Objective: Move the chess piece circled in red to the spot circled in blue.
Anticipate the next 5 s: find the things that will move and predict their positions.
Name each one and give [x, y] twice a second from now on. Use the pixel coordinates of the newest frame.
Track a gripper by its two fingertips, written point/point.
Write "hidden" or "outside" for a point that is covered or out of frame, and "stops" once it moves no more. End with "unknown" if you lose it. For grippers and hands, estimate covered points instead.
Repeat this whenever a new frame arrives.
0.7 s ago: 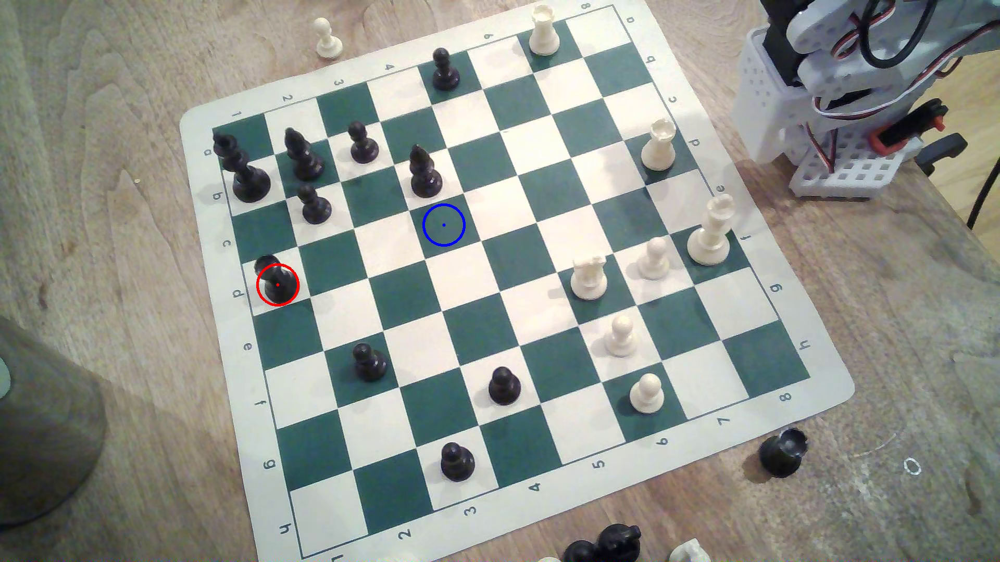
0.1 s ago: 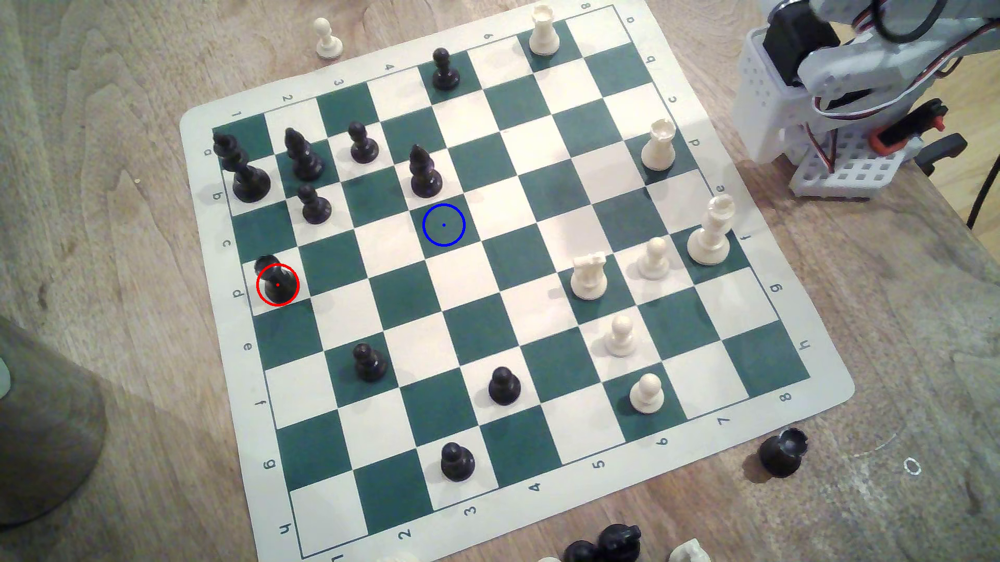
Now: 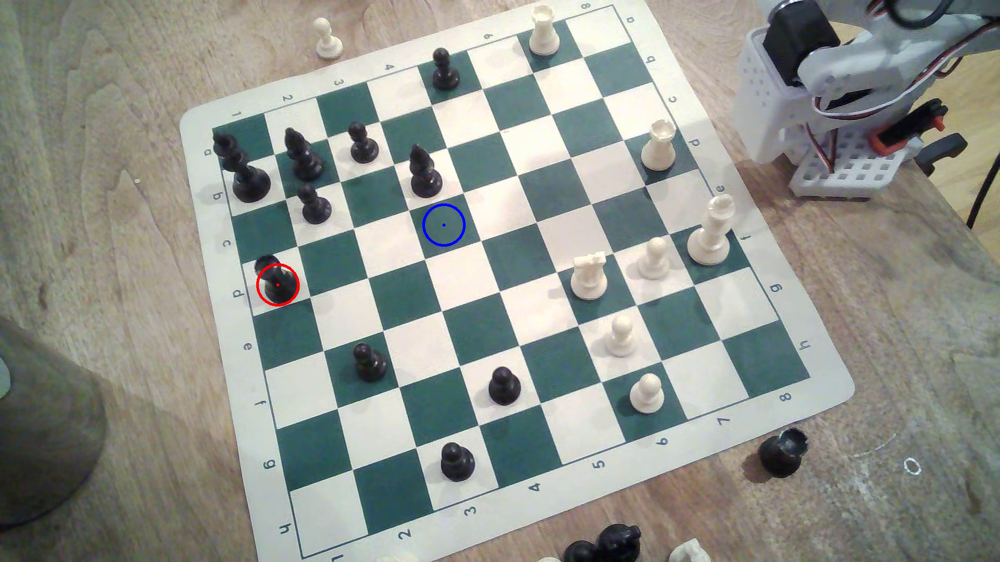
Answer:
white gripper with orange tips: outside outside outside [452, 136]/[431, 114] [336, 234]/[335, 194] [265, 278]/[274, 218] [248, 292]/[255, 235] [253, 290]/[260, 236] [264, 298]/[270, 247] [266, 297]/[272, 252] [269, 297]/[275, 258]

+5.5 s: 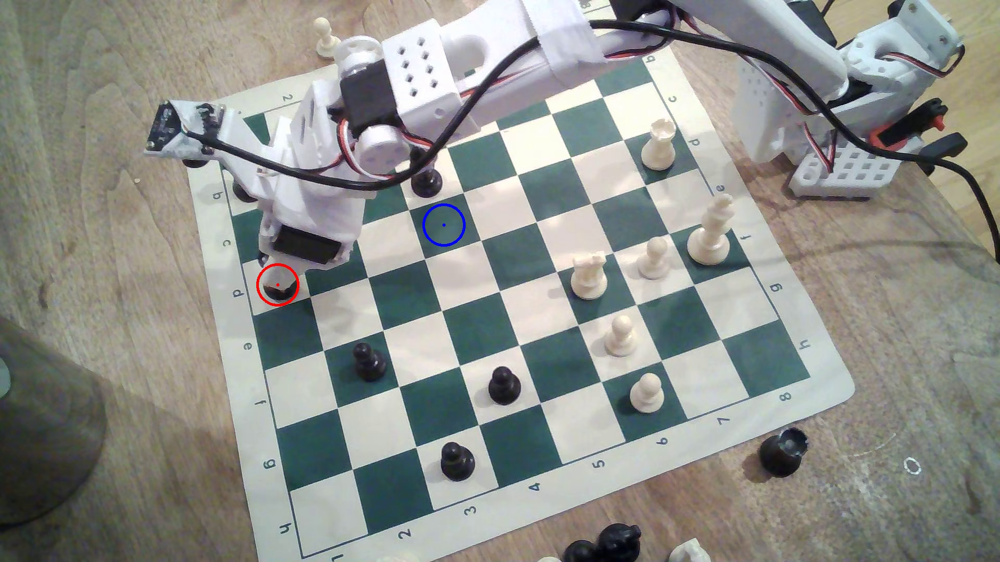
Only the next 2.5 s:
black rook: [275, 276] [252, 228] [344, 195] [378, 201] [411, 207] [445, 212]
white gripper with orange tips: [267, 289]/[272, 269] [244, 242]/[248, 220] [334, 208]/[339, 186] [371, 213]/[373, 192] [407, 218]/[407, 197] [444, 223]/[441, 203]

